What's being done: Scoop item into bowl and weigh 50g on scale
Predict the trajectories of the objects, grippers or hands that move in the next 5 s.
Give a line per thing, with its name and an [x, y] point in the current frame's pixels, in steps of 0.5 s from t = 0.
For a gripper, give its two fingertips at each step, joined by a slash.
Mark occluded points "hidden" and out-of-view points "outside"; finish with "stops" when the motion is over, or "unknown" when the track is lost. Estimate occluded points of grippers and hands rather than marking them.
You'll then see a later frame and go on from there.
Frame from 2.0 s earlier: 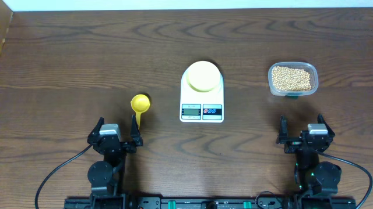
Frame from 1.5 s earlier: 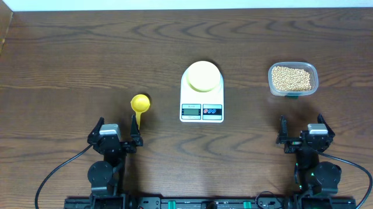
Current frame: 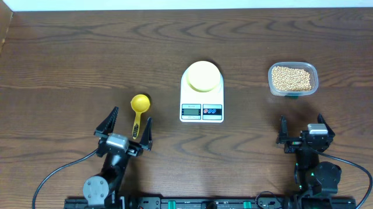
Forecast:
robot's left gripper: [118, 108]/[149, 118] [113, 98]/[146, 109] [130, 93]/[156, 95] [148, 104]/[177, 101] [168, 110]/[194, 112] [179, 107]/[204, 110] [182, 111]/[206, 112] [180, 106]/[205, 106] stops

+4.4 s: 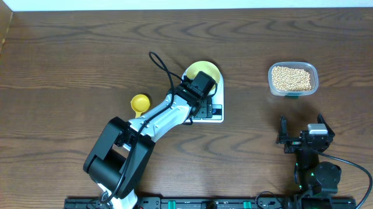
robot's left gripper: [181, 109]/[205, 110] [181, 108]/[206, 109] [180, 109]/[205, 110] [180, 109]/[205, 110] [181, 109]/[205, 110] [180, 109]/[205, 110] [180, 108]/[204, 110] [180, 108]/[204, 110] [181, 111]/[206, 114] [184, 106]/[209, 108] [125, 98]/[151, 87]

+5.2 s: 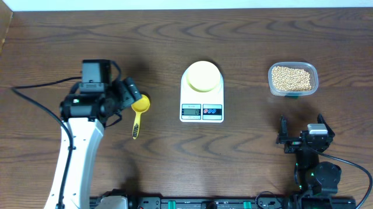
robot's left gripper: [108, 104]/[133, 90] [96, 108]/[120, 92] [98, 110]/[122, 95] [94, 113]/[119, 100] [93, 106]/[117, 91] [101, 107]/[124, 91] [116, 106]/[137, 90] [118, 114]/[140, 101] [118, 115]/[142, 105] [126, 125]/[148, 118] [129, 122]/[147, 118]

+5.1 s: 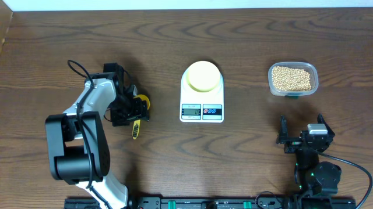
yellow measuring scoop: [139, 111] [139, 111] [140, 111] [142, 112] [143, 112] [145, 111] [147, 110] [153, 110] [155, 113] stops
robot's left gripper: [129, 122]/[147, 118] [132, 122]/[145, 120] [139, 122]/[145, 121] [143, 122]/[145, 121] [145, 122]/[147, 121] [142, 122]/[151, 119] [145, 121]/[152, 119] [141, 122]/[160, 116] [143, 123]/[161, 117] [156, 125]/[172, 121] [159, 124]/[167, 122]

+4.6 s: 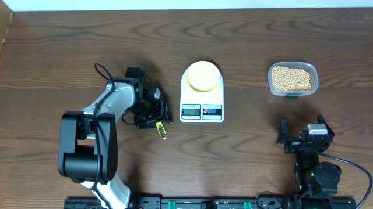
yellow measuring scoop: [155, 113] [155, 114] [155, 114] [156, 114] [156, 101] [166, 94] [186, 89] [187, 60] [184, 49] [180, 42] [180, 40]
robot's left gripper: [157, 125]/[170, 121] [159, 124]/[167, 122] [161, 124]/[165, 123] [164, 124]/[165, 123] [162, 117]/[163, 116] [178, 104]/[178, 104] [202, 104]/[202, 104] [203, 76]/[204, 76] [202, 64]/[202, 64] [199, 52]/[199, 53] [206, 54]/[206, 54]
robot's right gripper: [283, 117]/[317, 116] [283, 117]/[317, 116] [283, 117]/[317, 116] [283, 117]/[317, 116] [283, 117]/[317, 116] [283, 117]/[317, 116] [278, 114]/[312, 110] [283, 118]/[314, 105] [273, 76]/[299, 70] [243, 71]/[246, 69] [223, 74]/[222, 74]

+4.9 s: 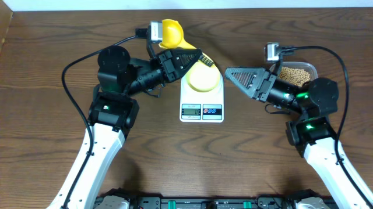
yellow measuring scoop: [178, 39] [186, 42] [194, 44] [198, 46] [198, 46] [198, 46] [199, 46] [222, 33] [254, 40] [287, 57] [307, 75]
robot's left gripper: [200, 52]/[201, 52] [215, 58]/[215, 58] [216, 59]/[217, 59] [219, 61]/[219, 61] [219, 61]/[220, 61] [220, 62]/[220, 62] [216, 62]/[223, 63] [214, 67]/[225, 67] [180, 87]/[202, 82] [153, 97]/[179, 92] [153, 98]/[180, 95]
robot's right gripper: [227, 72]/[226, 73] [224, 71]/[222, 70] [225, 69]/[223, 69] [225, 69]/[224, 68] [225, 69]/[224, 68] [224, 69]/[224, 69] [224, 68]/[224, 68] [240, 55]/[240, 55] [264, 63]/[264, 63] [294, 66]/[294, 66] [306, 88]/[306, 88]

